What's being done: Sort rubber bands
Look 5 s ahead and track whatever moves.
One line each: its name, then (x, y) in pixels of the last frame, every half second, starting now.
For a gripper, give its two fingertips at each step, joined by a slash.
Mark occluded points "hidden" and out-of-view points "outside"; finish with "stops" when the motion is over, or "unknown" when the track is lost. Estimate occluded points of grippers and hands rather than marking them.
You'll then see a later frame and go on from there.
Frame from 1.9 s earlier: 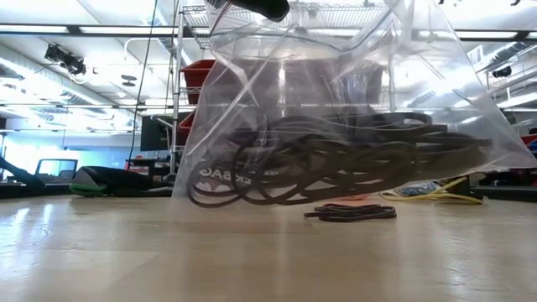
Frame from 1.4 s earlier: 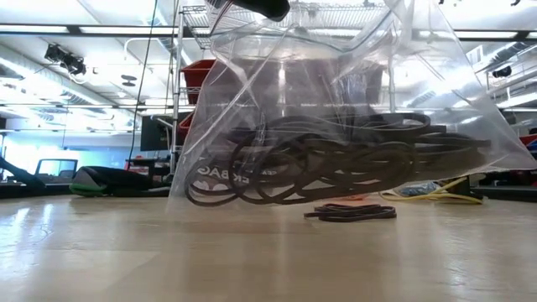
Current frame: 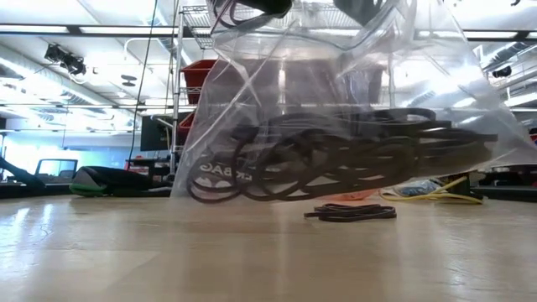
clear zip bag of dark rubber bands: (336, 104) (289, 113) (326, 113) (323, 113) (323, 113) (315, 113) (312, 117) (312, 116) (315, 115) (318, 114) (327, 109)
dark brown rubber band: hidden (317, 80) (317, 91) (304, 89) (304, 96) (302, 99) (281, 113) (277, 116) (278, 115) (279, 113) (284, 107)
dark brown rubber band: (354, 211) (354, 211) (354, 211) (354, 211) (354, 211) (347, 211) (344, 211) hidden hidden (501, 214) (499, 215)
dark brown rubber band: (349, 216) (349, 216) (349, 216) (349, 216) (349, 216) (335, 216) (335, 214) hidden hidden (504, 220) (501, 221)
robot's left gripper: (287, 6)/(287, 6) (287, 6)/(287, 5) (286, 7)/(286, 6) (281, 13)/(281, 13) (281, 14)/(281, 14) (281, 14)/(281, 14) (274, 23)/(274, 23) (274, 23)/(274, 23) (278, 20)/(277, 20) (278, 20)/(278, 20) (285, 11)/(285, 11)
robot's right gripper: outside (318, 86)/(318, 86) (302, 41)/(302, 46) outside (447, 115)/(440, 116) (367, 240)/(370, 229) (373, 229)/(373, 229) (447, 140)/(447, 140) (475, 133)/(475, 133) (478, 177)/(479, 176) (461, 200)/(461, 202)

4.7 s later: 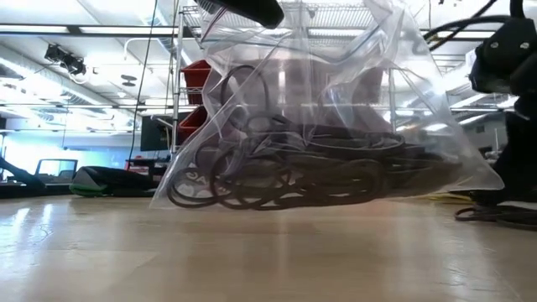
clear zip bag of dark rubber bands: (319, 113) (333, 106) (338, 101) (339, 101) (339, 101) (339, 101) (339, 101) (343, 98) (350, 95) stops
dark brown rubber band: (280, 112) (287, 104) (290, 99) (289, 102) (287, 104) (287, 104) (287, 104) (288, 102) (290, 98) stops
dark brown rubber band: (500, 214) (498, 216) (500, 217) (489, 207) (468, 158) (421, 77) (422, 131) (426, 211) stops
dark brown rubber band: (503, 220) (500, 221) (503, 221) (490, 208) (457, 150) (405, 78) (381, 132) (350, 212) stops
robot's left gripper: (279, 18)/(279, 18) (286, 9)/(286, 9) (291, 3)/(291, 3) (291, 3)/(290, 3) (291, 3)/(290, 3) (290, 3)/(290, 3) (291, 3)/(291, 3) (291, 3)/(291, 3) outside stops
robot's right gripper: (479, 203)/(479, 203) (453, 200)/(455, 203) (465, 217)/(463, 217) (448, 221)/(448, 221) (402, 99)/(402, 99) (386, 40)/(386, 40) (412, 62)/(414, 65) (440, 92)/(440, 93) (452, 218)/(460, 205) (452, 213)/(452, 213) (402, 75)/(402, 75)

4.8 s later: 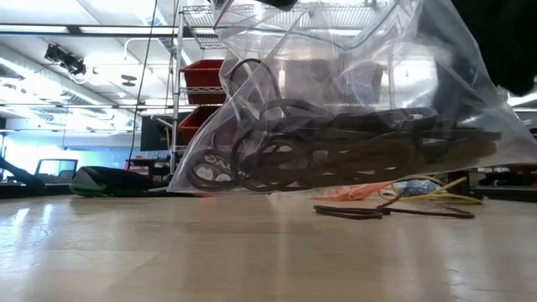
clear zip bag of dark rubber bands: (347, 96) (353, 92) (356, 91) (361, 87) (369, 80) (371, 79) (379, 70) (406, 38) (432, 13) (433, 9) (392, 4)
dark brown rubber band: (289, 100) (293, 95) (294, 93) (298, 91) (305, 81) (306, 80) (306, 79) hidden hidden hidden hidden
dark brown rubber band: (426, 208) (425, 212) (425, 212) (425, 212) (425, 212) (424, 212) (426, 195) (439, 133) (449, 84) hidden hidden
robot's right gripper: (420, 139)/(420, 139) (379, 19)/(379, 19) (422, 115)/(423, 115) (456, 143)/(457, 143) (423, 170)/(439, 175) (429, 213)/(444, 215) (436, 227)/(437, 227) (421, 160)/(421, 160) (368, 17)/(368, 17) outside outside

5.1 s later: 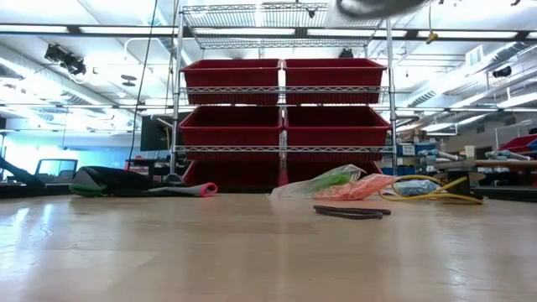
clear zip bag of dark rubber bands: (382, 3) (375, 62) (380, 75) (382, 75) (383, 75) (383, 75) (383, 75) (380, 80) (375, 88) (359, 98) (336, 109)
dark brown rubber band: hidden (309, 84) (310, 85) (310, 84) (310, 83) (310, 83) (310, 83) (308, 85) (304, 89) (291, 102) (273, 122)
dark brown rubber band: hidden hidden hidden hidden hidden hidden hidden hidden (394, 63) (369, 88) (327, 130)
robot's left gripper: outside outside outside outside outside outside outside outside outside outside (288, 17)/(288, 17)

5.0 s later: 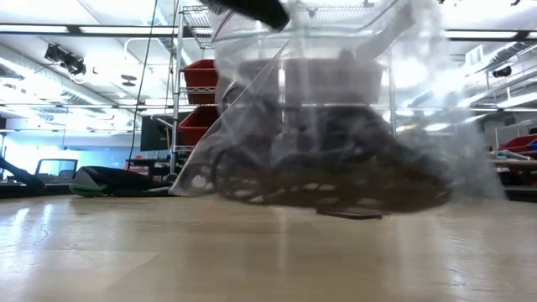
clear zip bag of dark rubber bands: (336, 109) (261, 136) (224, 142) (208, 150) (201, 157) (201, 156) (202, 155) (203, 155) (208, 154) (222, 151) (243, 144)
dark brown rubber band: (273, 122) (219, 149) (194, 158) (180, 167) (174, 174) (176, 175) (179, 175) (179, 175) (182, 174) (193, 171) (210, 166)
dark brown rubber band: (327, 130) (267, 162) (234, 169) (218, 181) (212, 191) (214, 192) (215, 192) (215, 192) (218, 191) (229, 187) (248, 180)
dark brown rubber band: (350, 212) (350, 212) (350, 212) (350, 212) (347, 212) (341, 212) (337, 211) (333, 209) (322, 178) (291, 113) (236, 39)
robot's left gripper: (288, 17)/(288, 17) (234, 75)/(234, 75) (202, 80)/(202, 80) (201, 81)/(201, 81) (195, 103)/(195, 103) (198, 102)/(197, 102) (199, 101)/(199, 102) (199, 101)/(199, 101) (199, 102)/(199, 102) (209, 96)/(209, 96) (225, 83)/(224, 83)
robot's right gripper: outside outside/(413, 3) (423, 215)/(421, 202) (378, 221)/(386, 211) (425, 222)/(432, 215) (389, 216)/(393, 213) (343, 212)/(358, 210) (327, 215)/(341, 211) (339, 216)/(340, 216) (312, 56)/(312, 56) outside

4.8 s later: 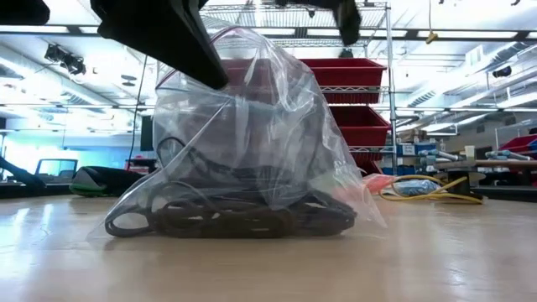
clear zip bag of dark rubber bands: (243, 144) (243, 144) (242, 144) (225, 149) (231, 147) (243, 139) (240, 137) (239, 137) (256, 134) (288, 130) (285, 133)
dark brown rubber band: (210, 166) (210, 166) (209, 166) (195, 163) (200, 160) (214, 161) hidden hidden hidden (256, 154) (252, 154)
dark brown rubber band: (248, 180) (248, 180) (246, 182) (230, 188) (234, 188) (252, 188) hidden hidden hidden (294, 166) (294, 169)
dark brown rubber band: (239, 38) (231, 42) (239, 59) (264, 71) (267, 66) (271, 78) (277, 93) (284, 133) (289, 136) (289, 105) (315, 180)
robot's left gripper: (223, 84)/(223, 84) (224, 84)/(224, 84) (225, 83)/(225, 83) (225, 83)/(225, 83) (245, 66)/(245, 66) (253, 65)/(253, 65) (257, 61)/(257, 61) stops
robot's right gripper: outside outside (253, 41)/(253, 41) (279, 84)/(279, 84) (259, 65)/(259, 65) (263, 72)/(263, 72) (290, 110)/(290, 110) (296, 104)/(299, 117) (303, 61)/(306, 89) outside outside

